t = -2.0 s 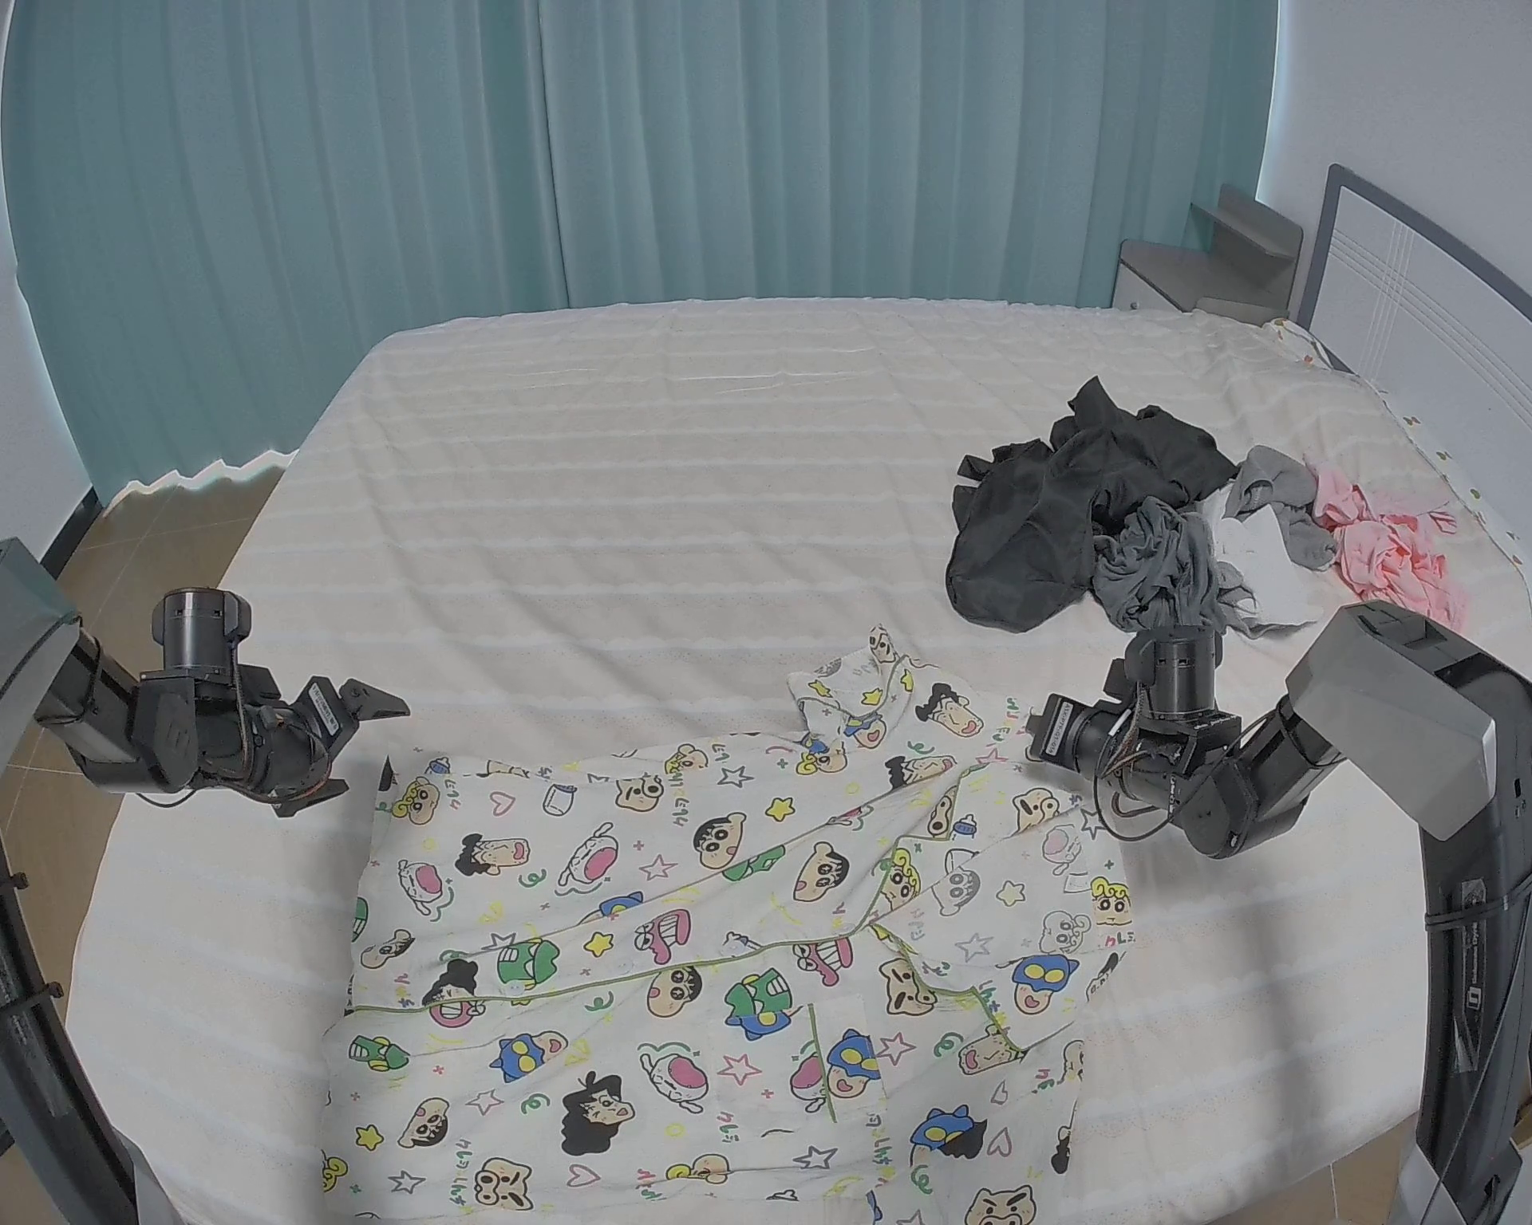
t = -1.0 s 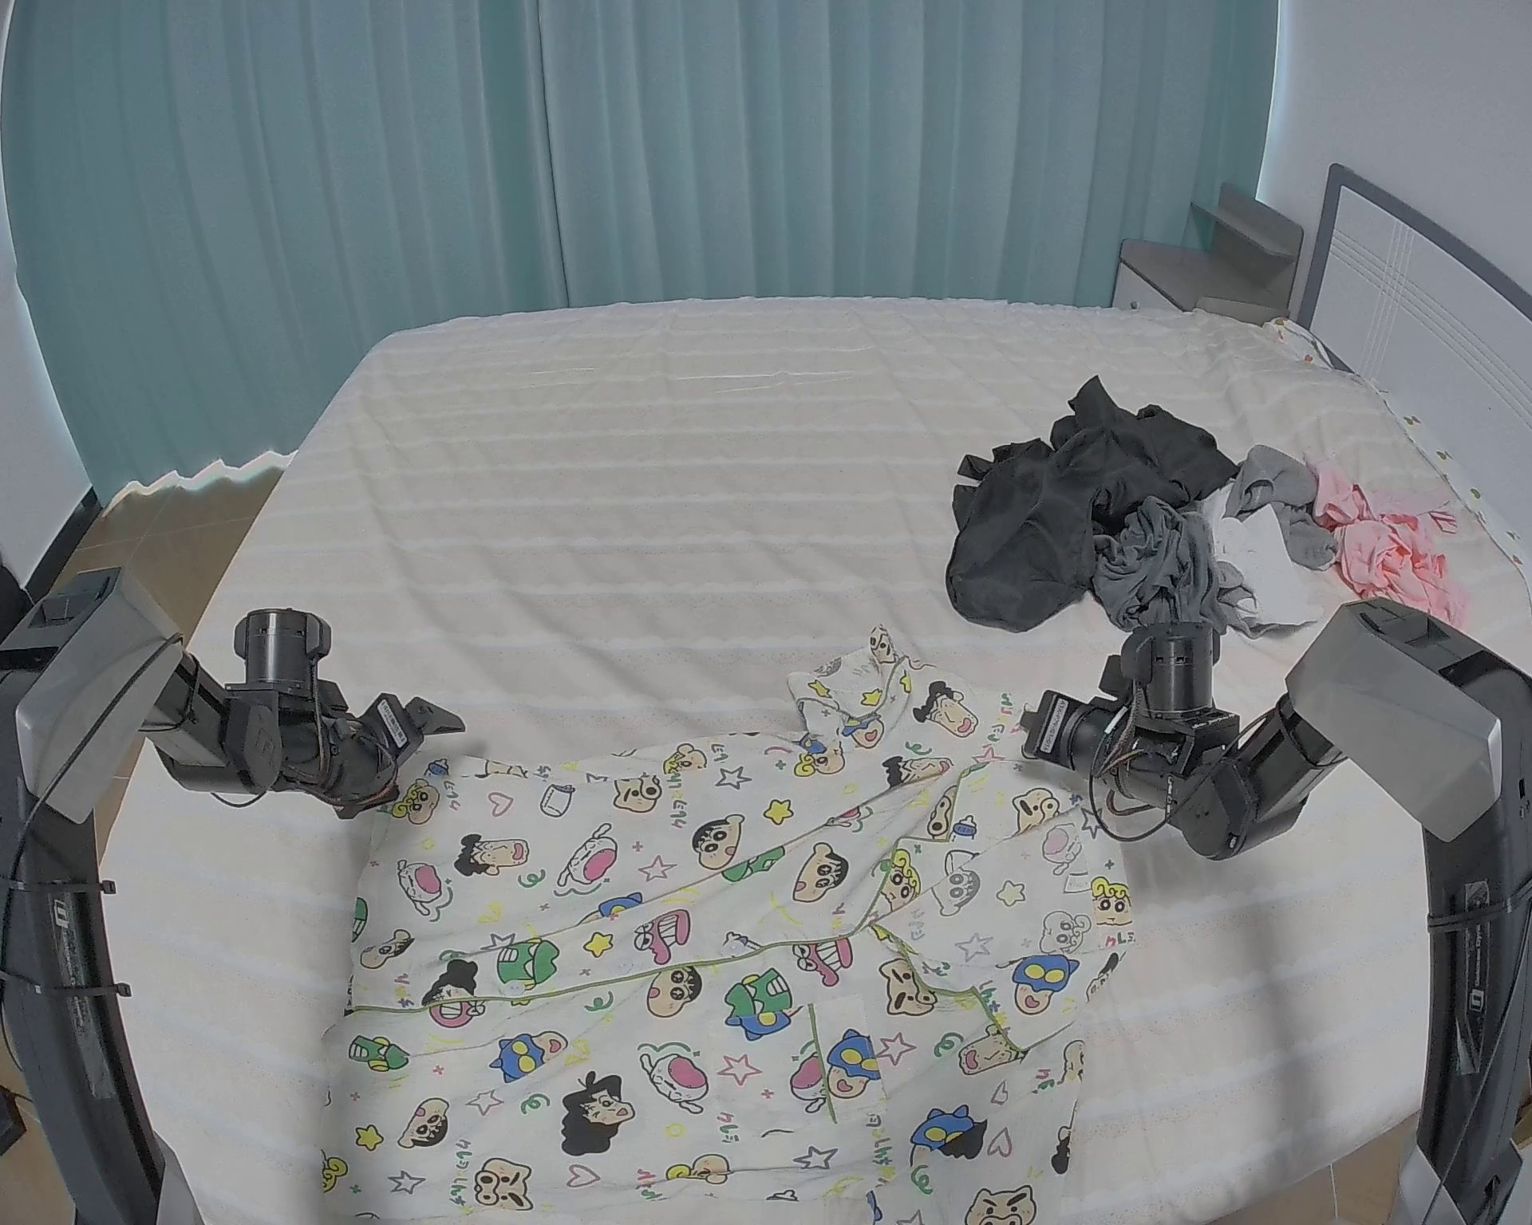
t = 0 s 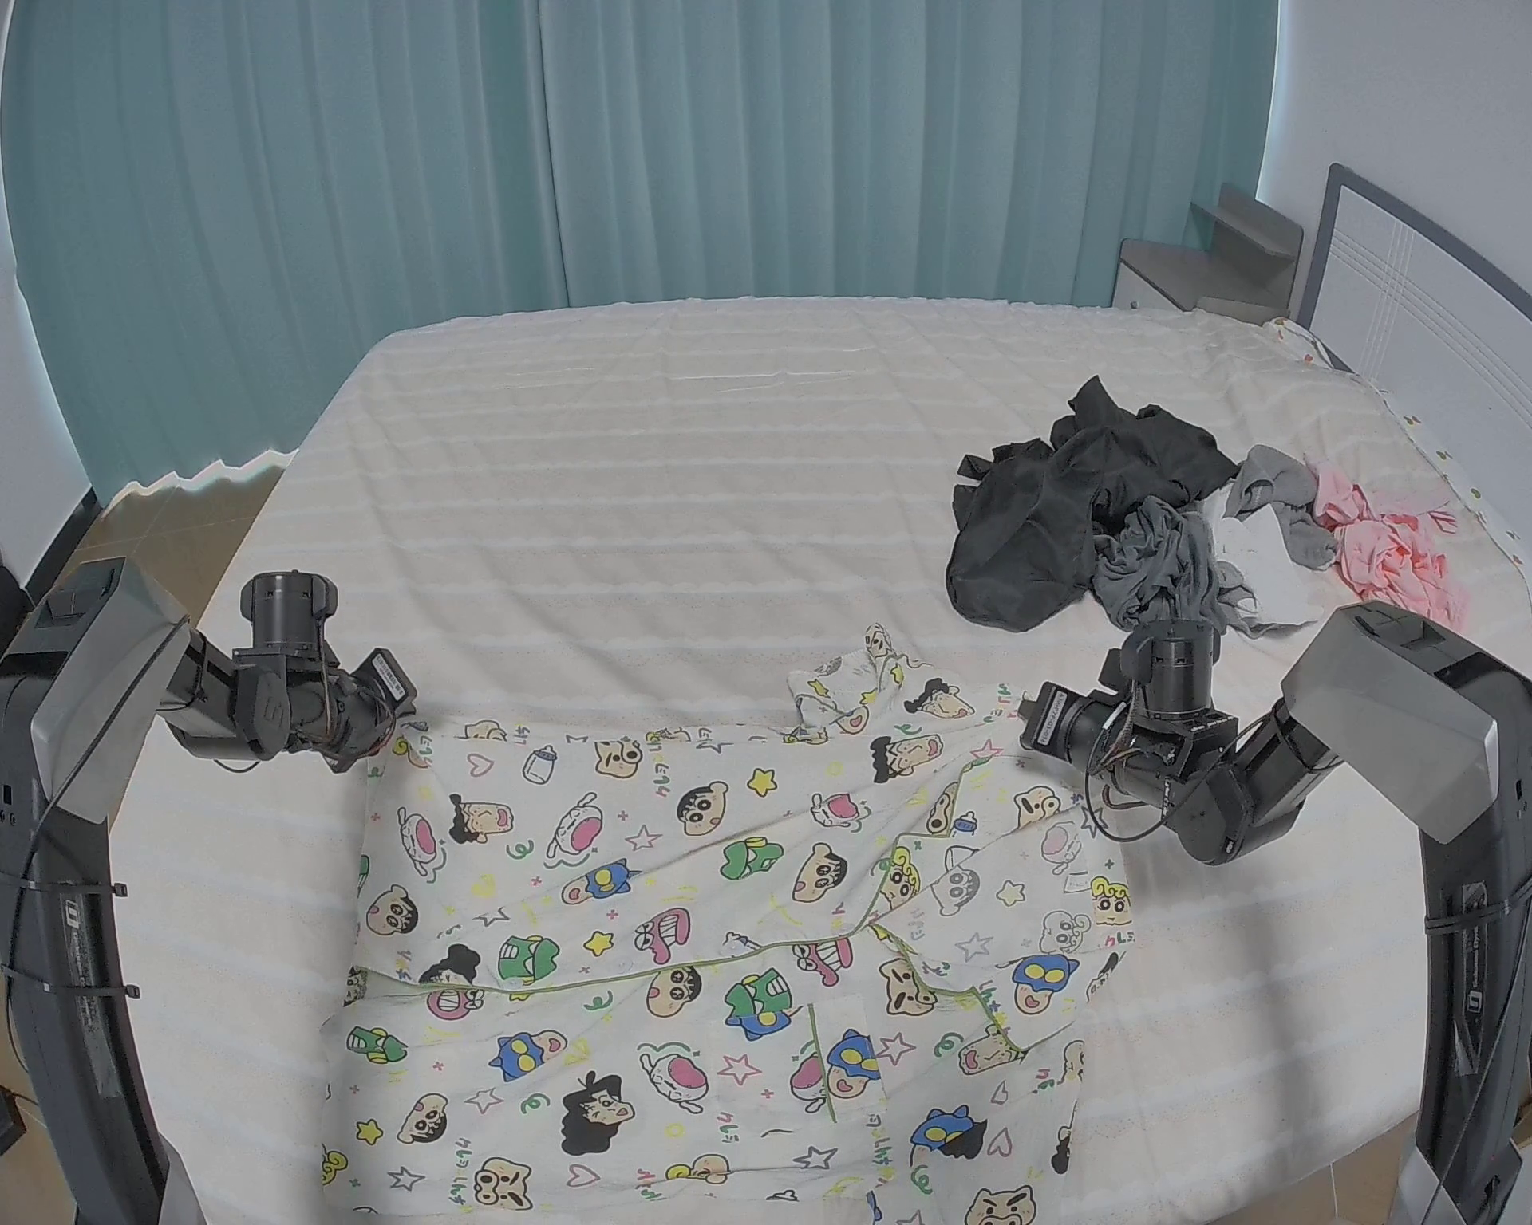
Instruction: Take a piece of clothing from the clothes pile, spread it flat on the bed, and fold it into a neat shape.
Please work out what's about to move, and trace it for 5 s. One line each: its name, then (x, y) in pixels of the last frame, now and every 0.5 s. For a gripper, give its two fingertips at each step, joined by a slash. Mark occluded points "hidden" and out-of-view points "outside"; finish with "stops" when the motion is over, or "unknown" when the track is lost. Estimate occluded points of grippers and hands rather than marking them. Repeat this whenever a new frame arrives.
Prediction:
white cartoon-print pajama shirt: (732, 962) (728, 943) (730, 945) (730, 936) (730, 928) (737, 890) (744, 844) (752, 799) stops
robot's left gripper: (399, 707)/(402, 704) (387, 653)/(390, 649) (370, 655)/(408, 606) (353, 678)/(406, 600) (332, 786)/(385, 697) (332, 954)/(379, 856) (335, 999)/(379, 902) (375, 976)/(428, 883) (398, 980)/(454, 894) (376, 952)/(427, 863) (379, 942)/(431, 859)
robot's right gripper: (1023, 697)/(1026, 699) (1016, 705)/(1020, 706) (1010, 699)/(1022, 703) (1000, 686)/(1077, 719) (1046, 727)/(1124, 762) (1077, 817)/(1155, 837) (1045, 952)/(1122, 955) (1020, 977)/(1099, 976) (1012, 983)/(1093, 981) stops

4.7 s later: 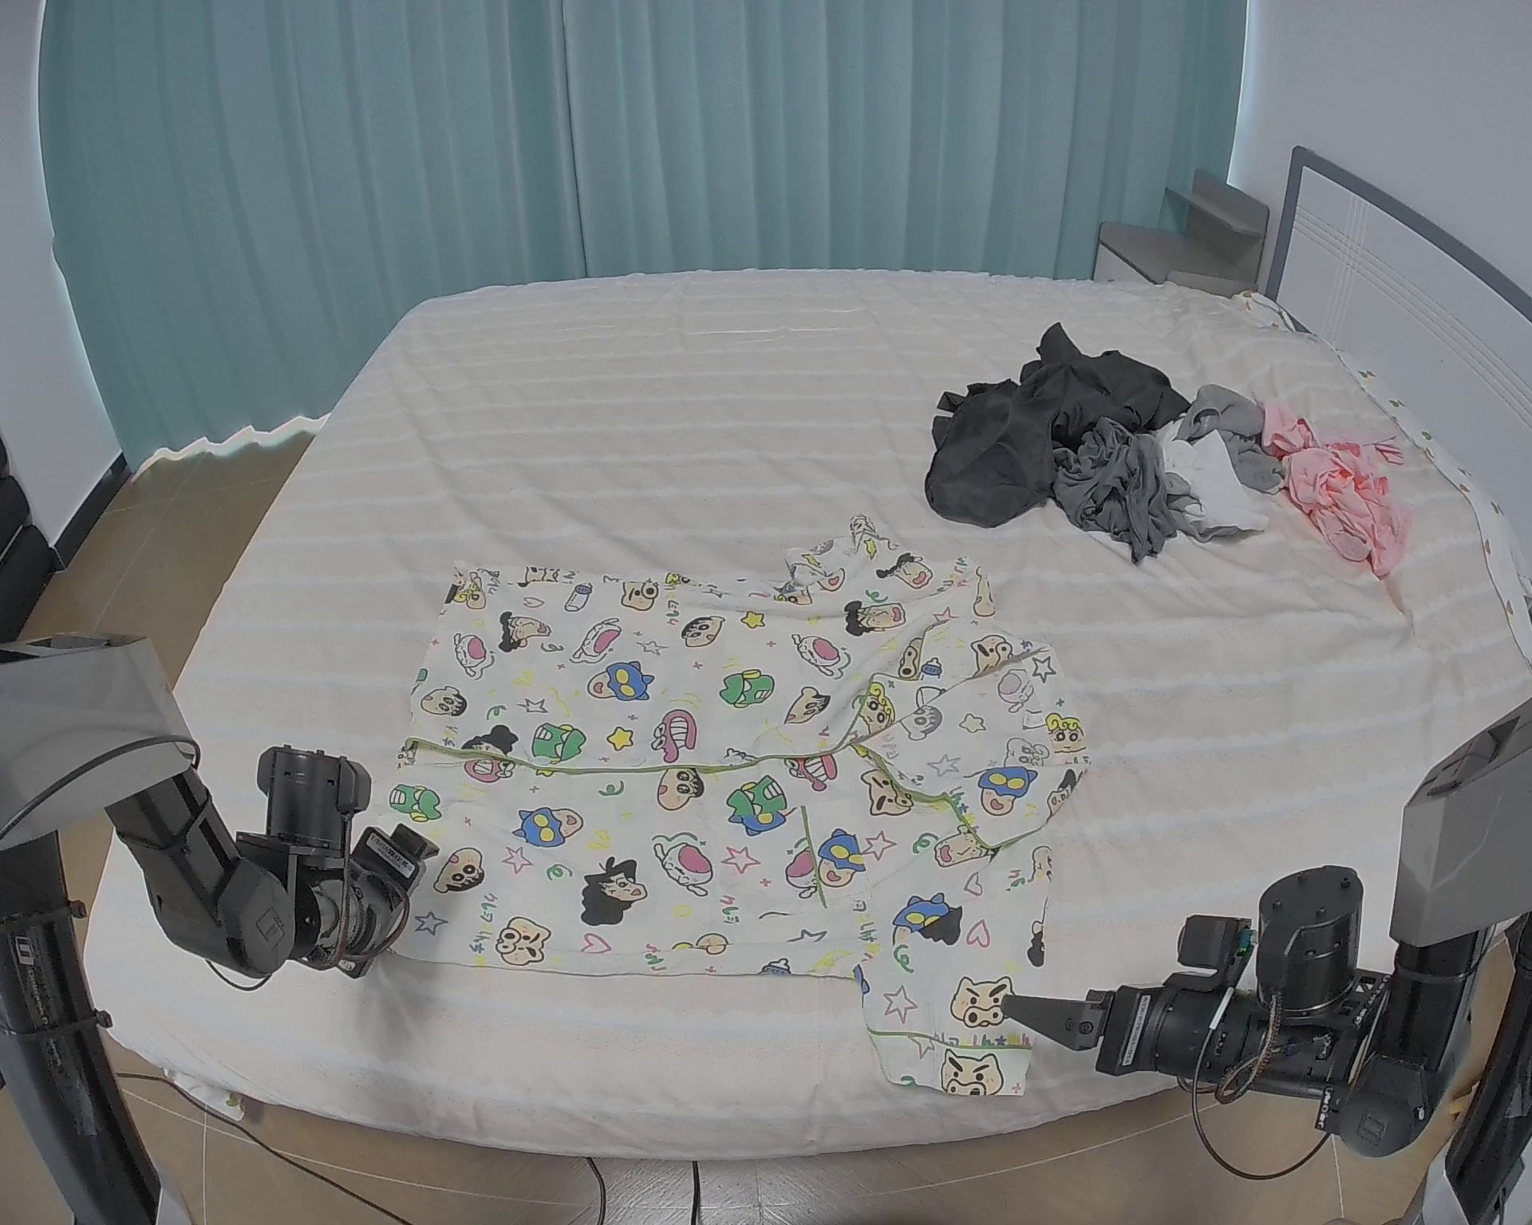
white cartoon-print pajama shirt: (754, 790) (752, 791) (750, 792) (747, 792) (745, 792) (744, 792) (744, 792) (742, 794) (742, 807) (741, 825) (740, 853)
robot's left gripper: (375, 936)/(426, 847) (401, 916)/(419, 889) (399, 910)/(403, 906) (376, 901)/(379, 897) (368, 888)/(371, 883) (368, 893)/(371, 889) (368, 897)/(371, 892) (368, 899)/(371, 894) (370, 923)/(373, 918) (366, 963)/(369, 959) (361, 998)/(364, 994)
robot's right gripper: (1008, 990)/(1089, 987) (1005, 997)/(1087, 993) (977, 1065)/(1064, 1051) (940, 1059)/(1027, 1046) (947, 1063)/(1036, 1054) (928, 1054)/(1018, 1048) (909, 1025)/(1002, 1023) (982, 1050)/(987, 1050) (1011, 1068)/(1016, 1068) (1018, 1098)/(1023, 1097) (1030, 1155)/(1035, 1153)

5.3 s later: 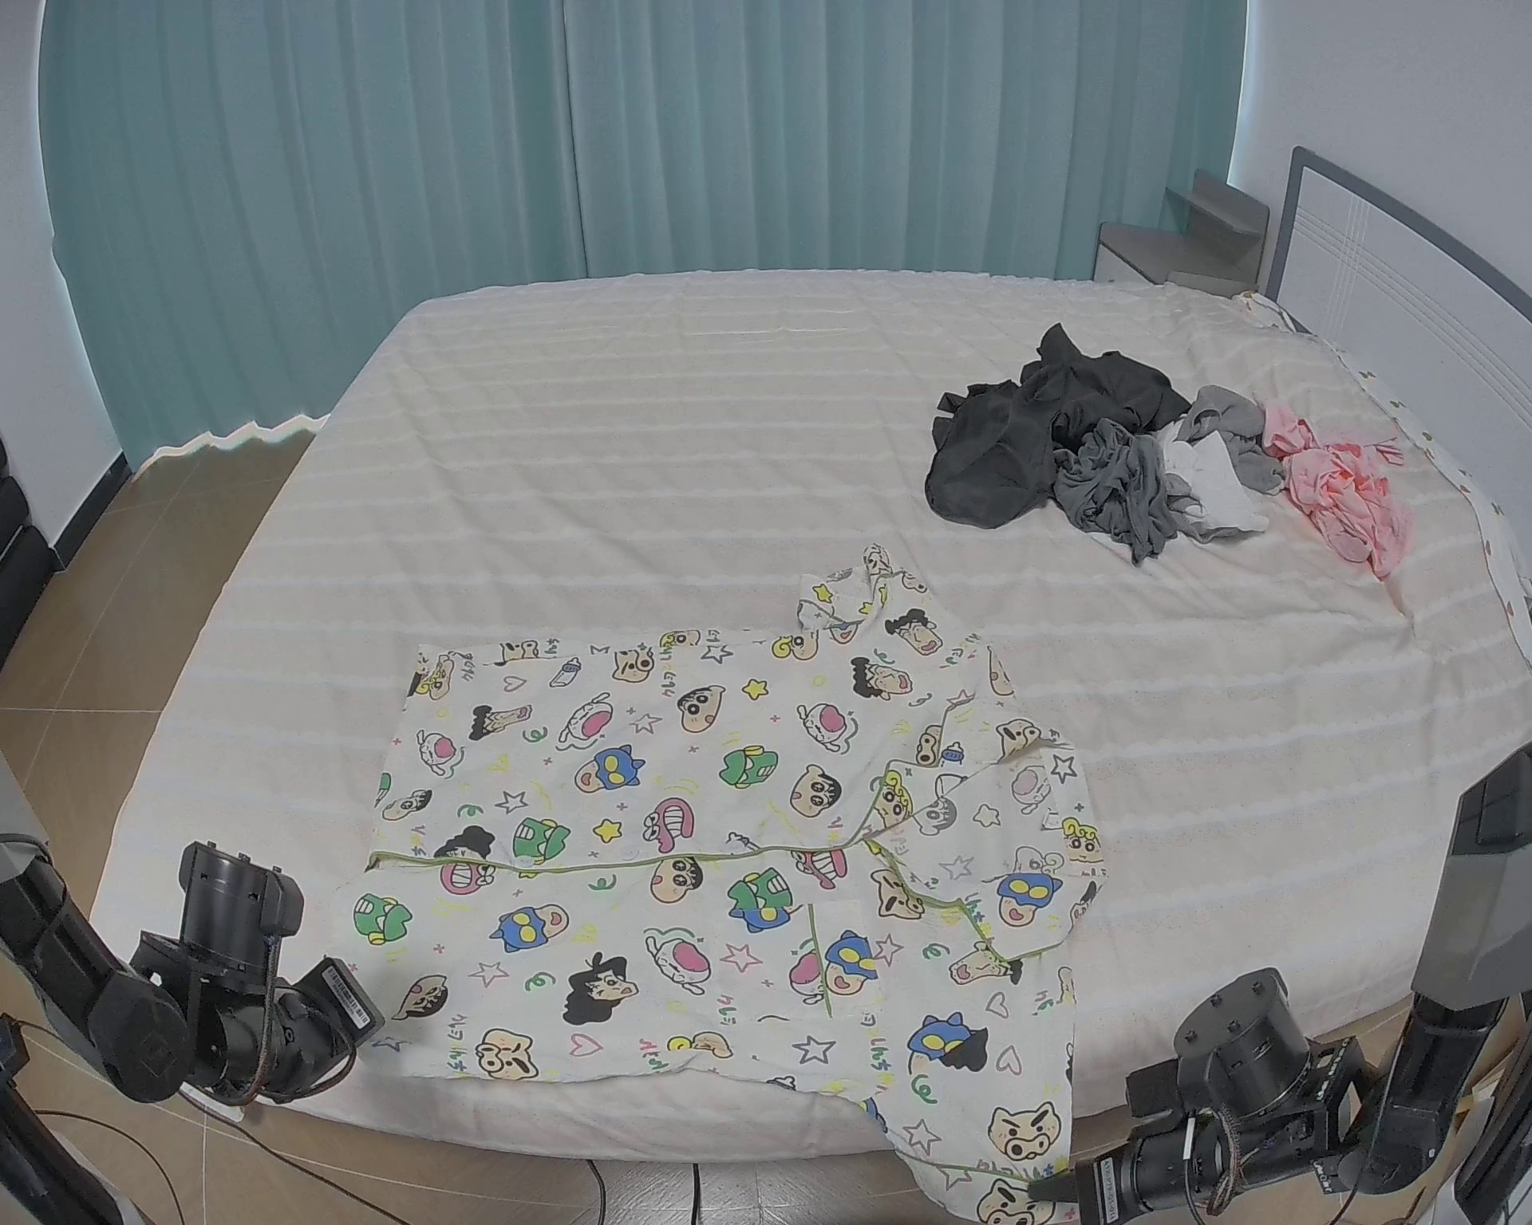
white cartoon-print pajama shirt: (740, 873) (739, 842) (737, 811) (737, 789) (737, 773) stops
robot's left gripper: (359, 1029)/(363, 1026) (365, 975)/(369, 972) (376, 856)/(379, 852) (408, 800)/(411, 795) (408, 783)/(411, 778) (403, 779)/(406, 774) (363, 829)/(410, 734) (365, 878)/(387, 756) (350, 922)/(352, 789) (359, 935)/(361, 808) (362, 944)/(365, 818)
robot's right gripper: (1032, 1182)/(1037, 1180) (1026, 1070)/(1031, 1068) (1018, 871)/(1023, 872) (1006, 748)/(1011, 749) (1013, 726)/(1017, 727) (1018, 724)/(1022, 725) (1000, 695)/(1074, 725) (987, 686)/(1050, 744) (941, 769)/(992, 847) (936, 779)/(989, 857) (929, 763)/(979, 846)

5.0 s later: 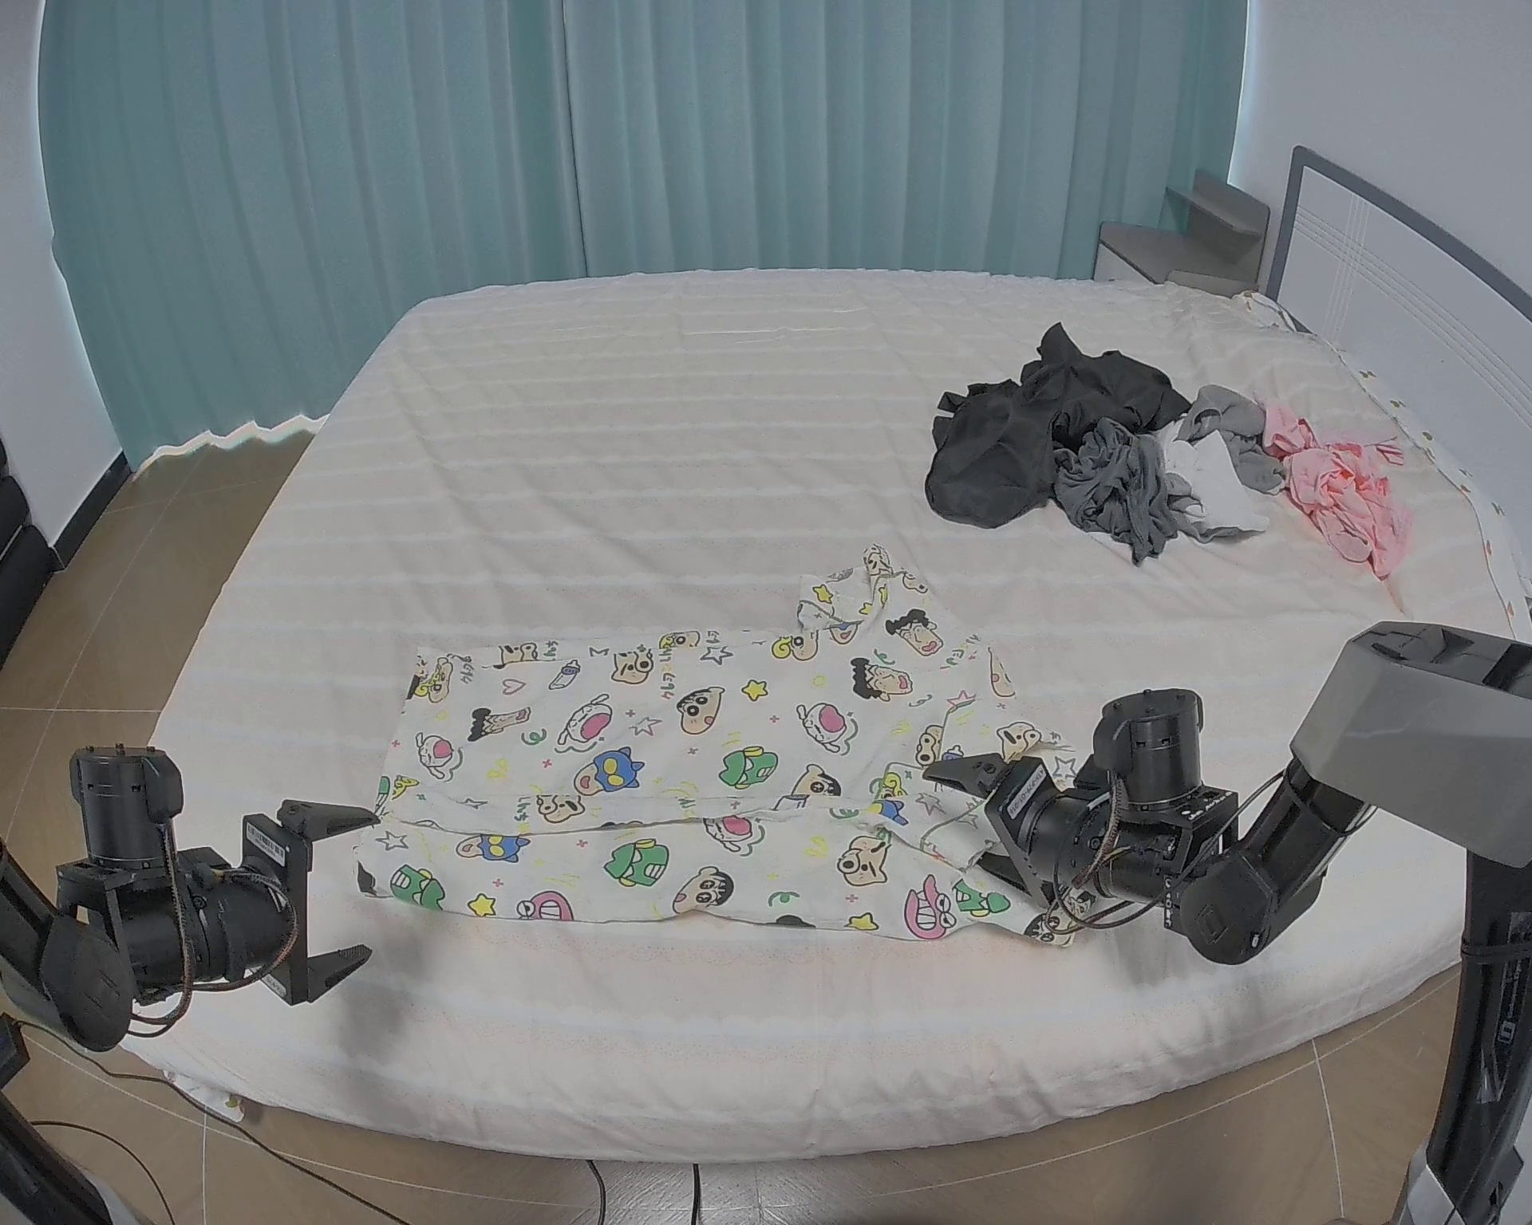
robot's right gripper: (929, 763)/(979, 846) (920, 764)/(968, 842) (949, 805)/(952, 809) (979, 730)/(981, 733) (958, 687)/(961, 690) (939, 727)/(944, 729) (939, 815)/(944, 816) (921, 893)/(936, 899) (882, 861)/(982, 907) (1005, 817)/(1073, 859) (1007, 821)/(1069, 859)

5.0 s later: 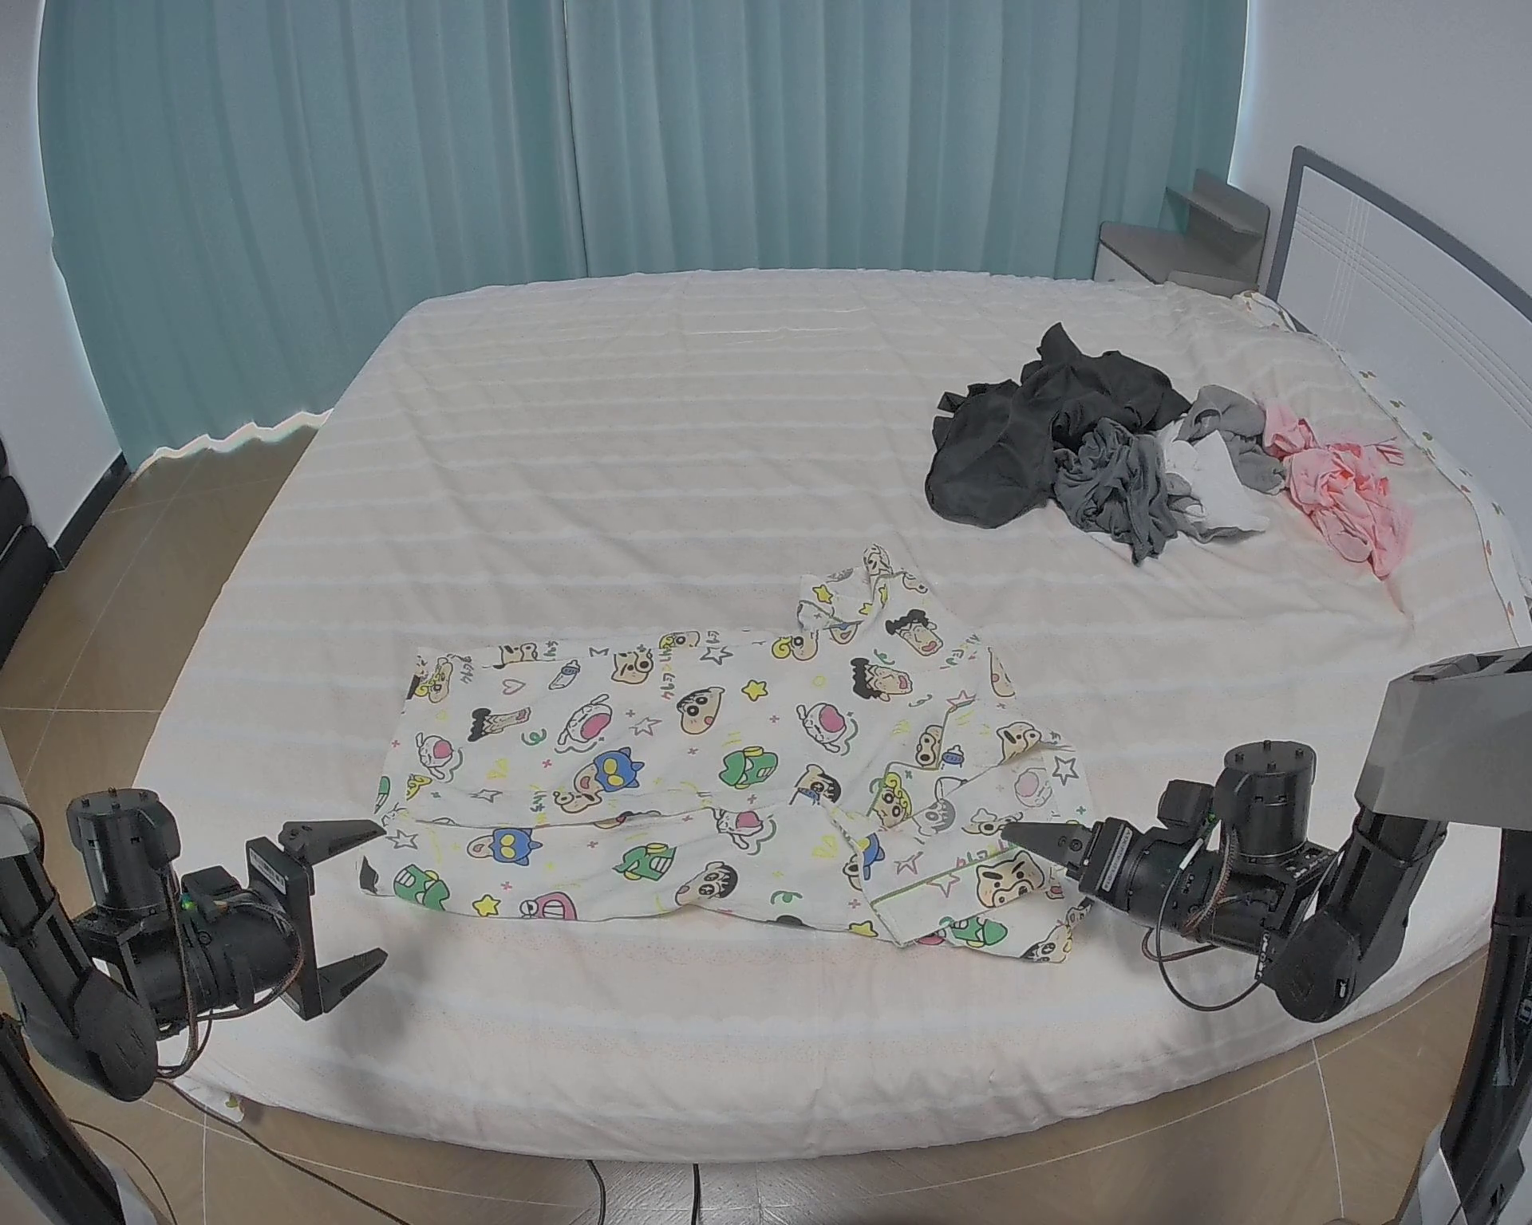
robot's right gripper: (1007, 821)/(1069, 859) (987, 828)/(1048, 861) (1021, 846)/(1025, 849) (1023, 877)/(1027, 879) (1014, 922)/(1023, 924) (961, 868)/(1037, 891) (768, 797)/(864, 836) (707, 837)/(813, 869) (718, 782)/(825, 802) (712, 743)/(817, 769) (748, 807)/(849, 833)

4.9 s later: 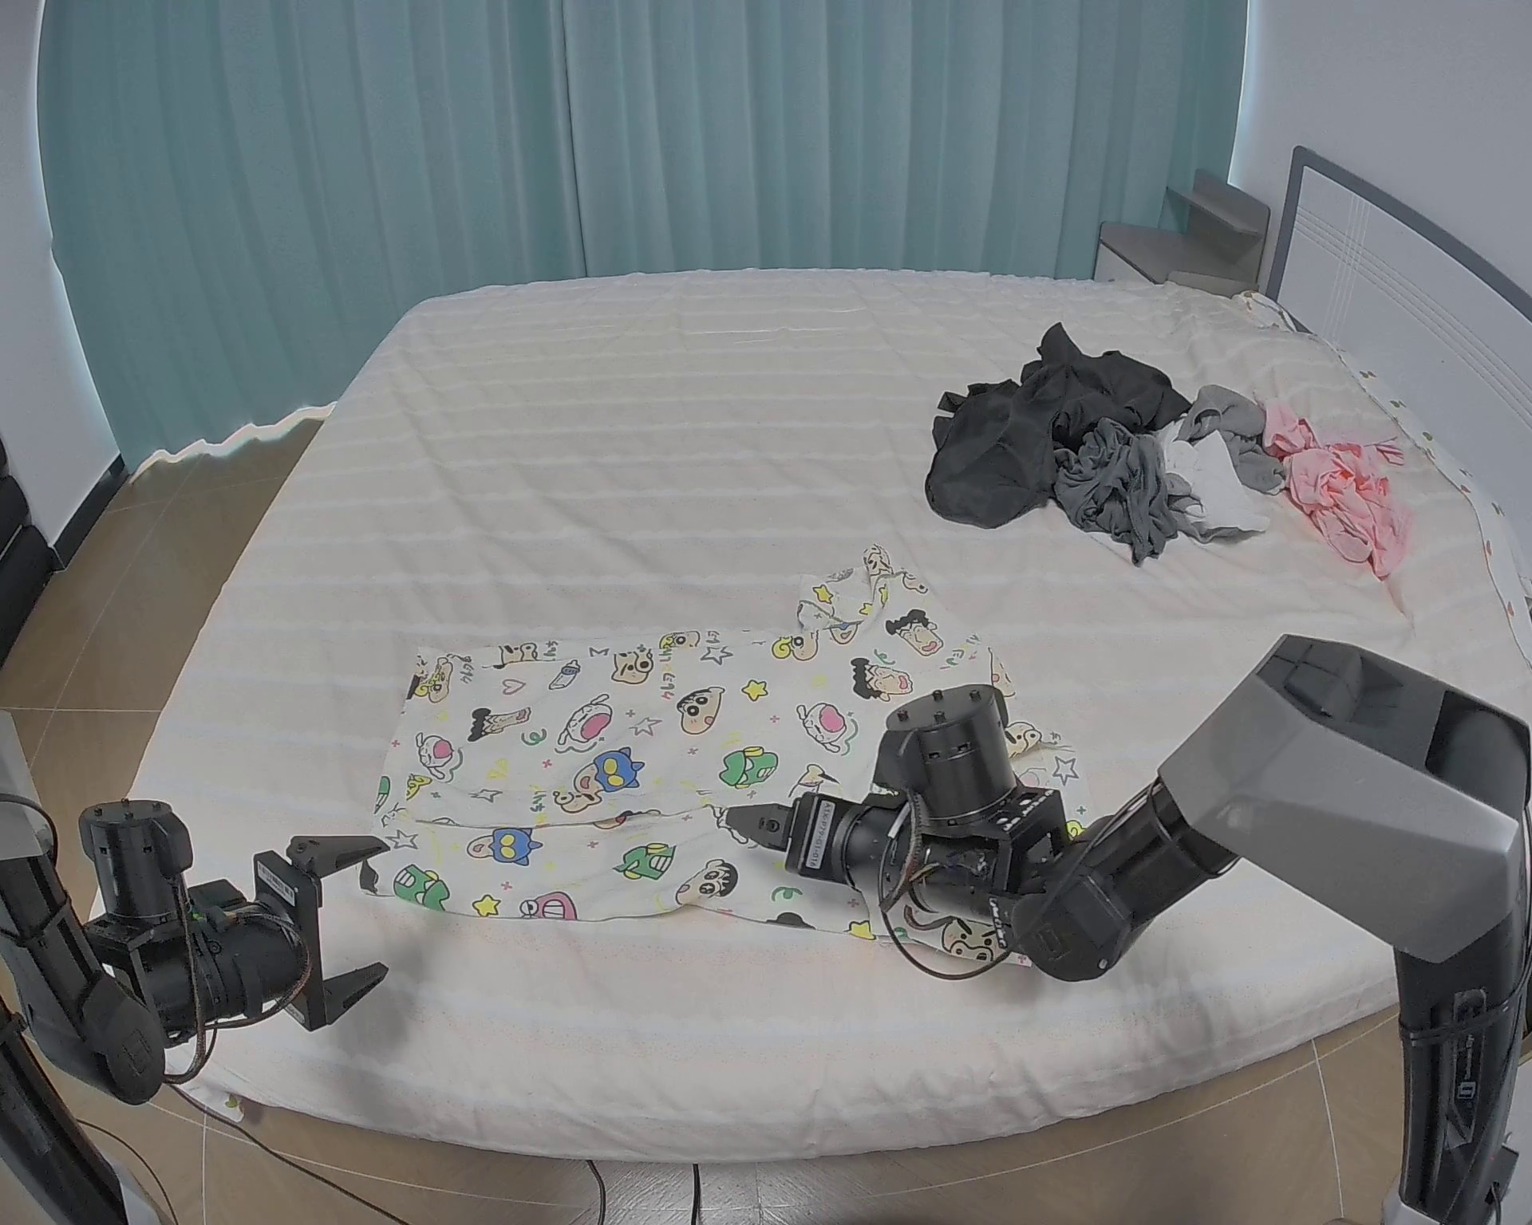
robot's right gripper: (733, 803)/(835, 829) (938, 776)/(1011, 804) (1012, 821)/(1071, 834) (1003, 826)/(1059, 840) (1000, 844)/(1044, 856) (1020, 859)/(1022, 859) (1022, 815)/(1024, 815) (1015, 771)/(1017, 771) (1017, 731)/(1020, 732) (1023, 729)/(1025, 731) (1019, 730)/(1042, 743)

